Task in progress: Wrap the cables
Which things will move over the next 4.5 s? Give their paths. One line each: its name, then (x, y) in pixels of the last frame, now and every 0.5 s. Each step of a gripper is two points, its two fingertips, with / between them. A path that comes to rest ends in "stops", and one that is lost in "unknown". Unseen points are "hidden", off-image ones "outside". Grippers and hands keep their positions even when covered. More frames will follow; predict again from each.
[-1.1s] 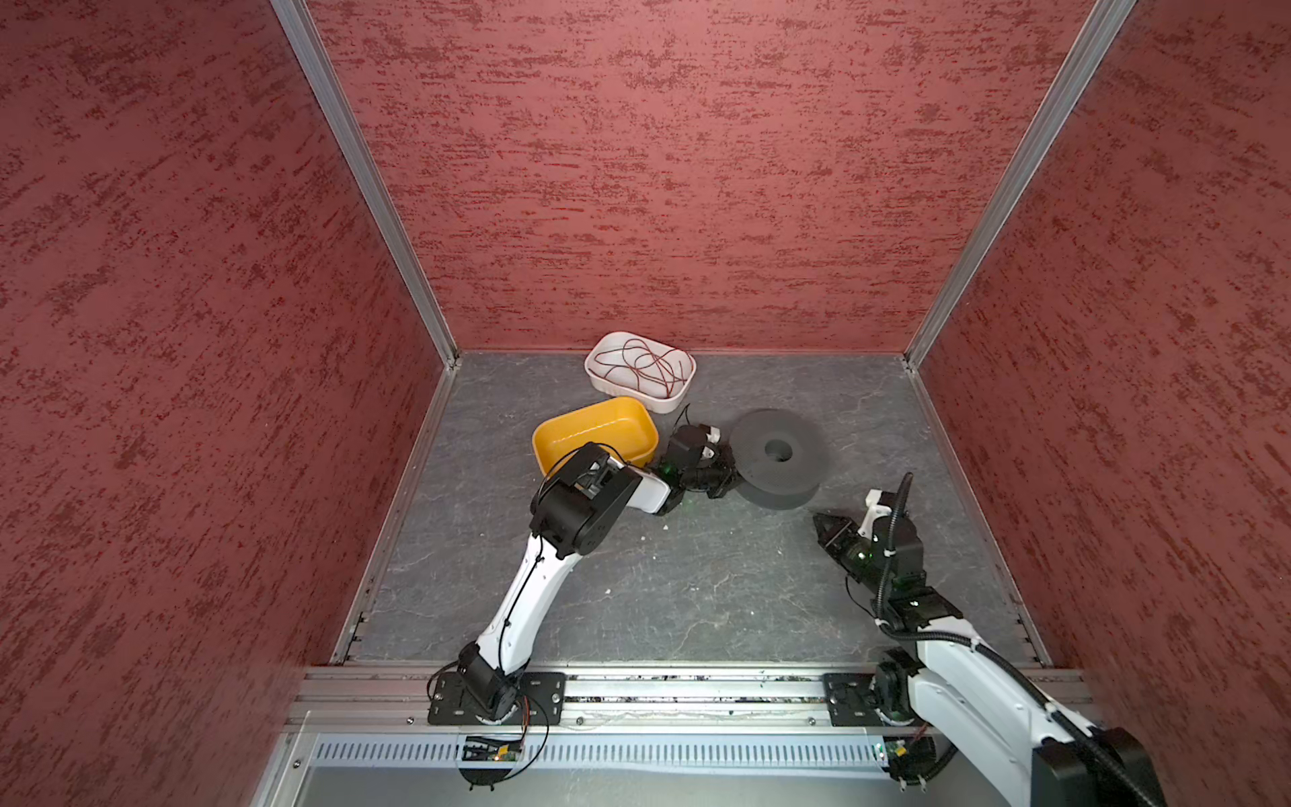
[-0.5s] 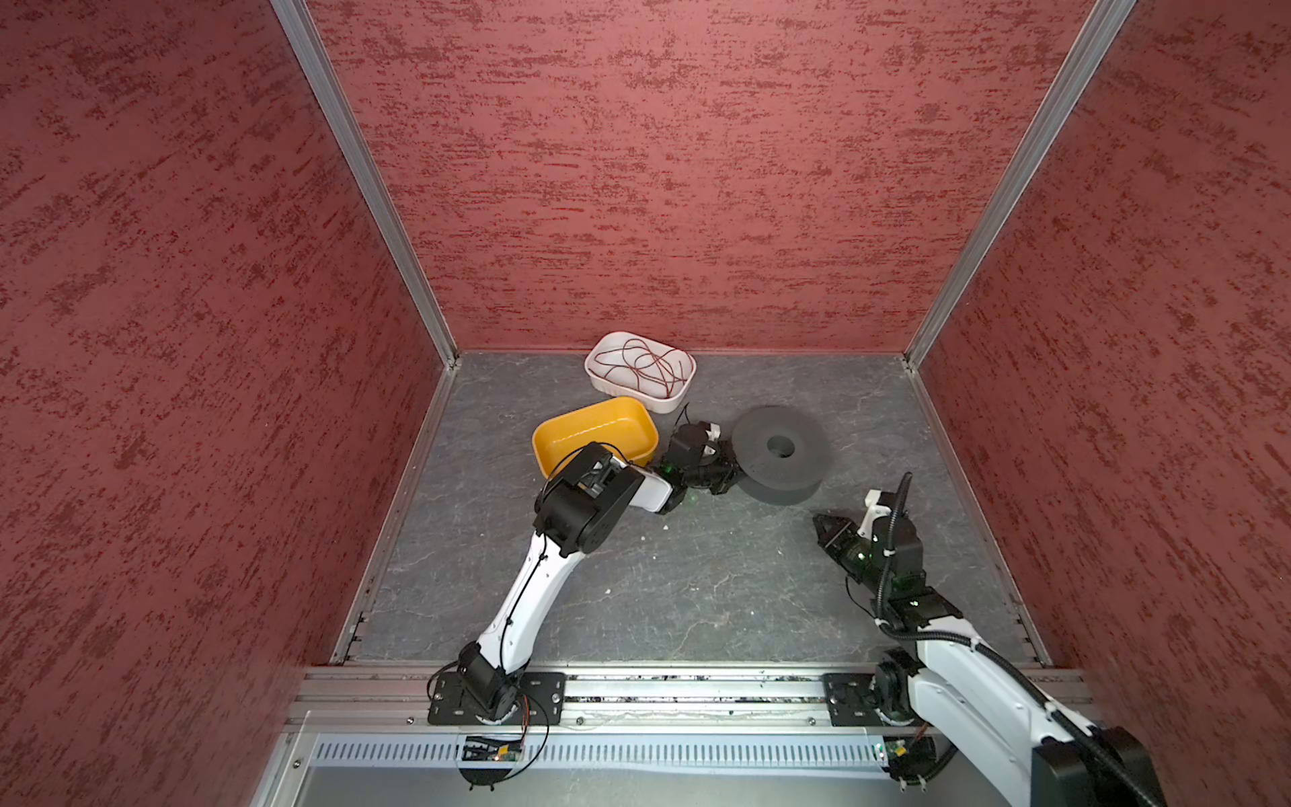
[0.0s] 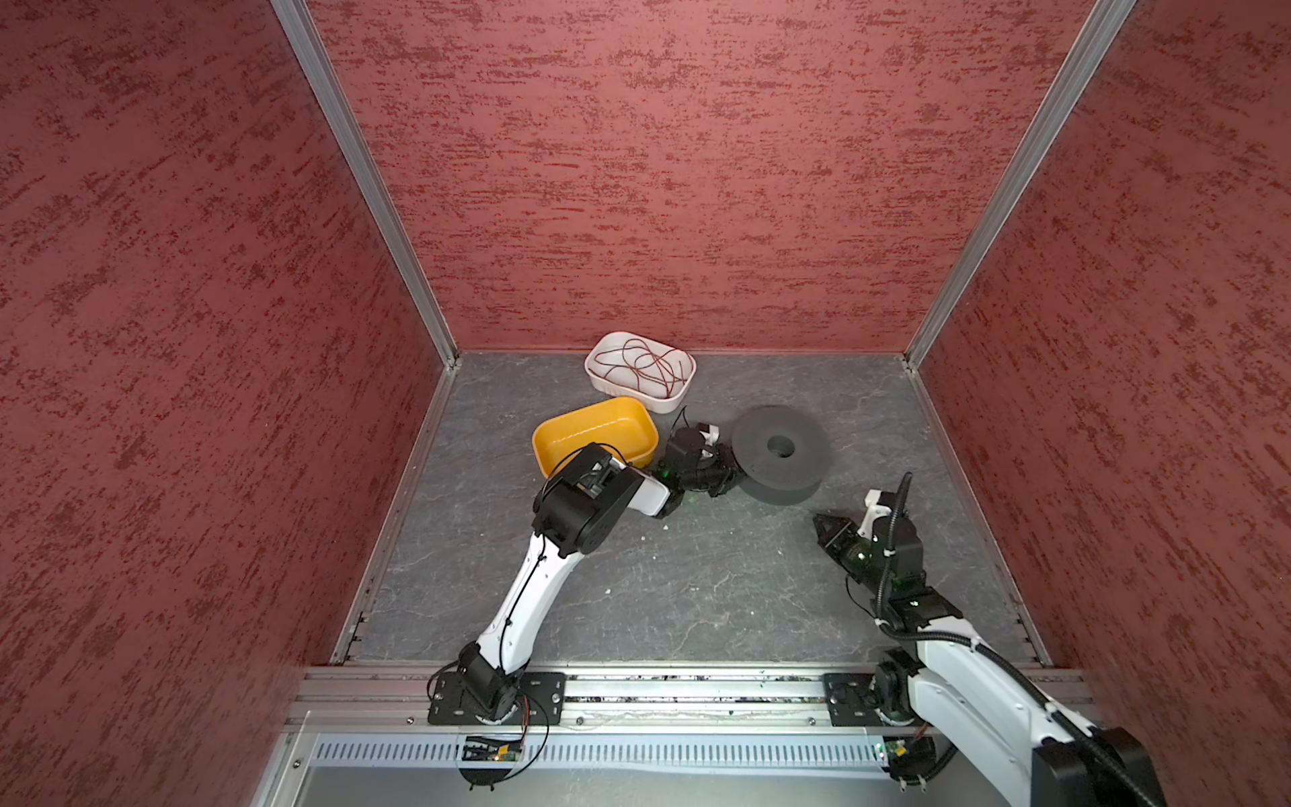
robot's left gripper: (754, 469)/(757, 465) (751, 474)/(755, 468) (742, 486)/(753, 475) (738, 489)/(753, 476) (738, 489)/(756, 476) (730, 472)/(752, 460) (663, 427)/(703, 426) (510, 452)/(558, 446) (499, 468)/(545, 461) (499, 453)/(546, 446)
robot's right gripper: (813, 517)/(817, 521) (814, 515)/(818, 518) (813, 497)/(822, 505) (812, 497)/(822, 505) (809, 497)/(820, 506) (803, 493)/(819, 503) (813, 441)/(855, 456) (841, 451)/(894, 464) (843, 460)/(894, 470) (856, 445)/(906, 459)

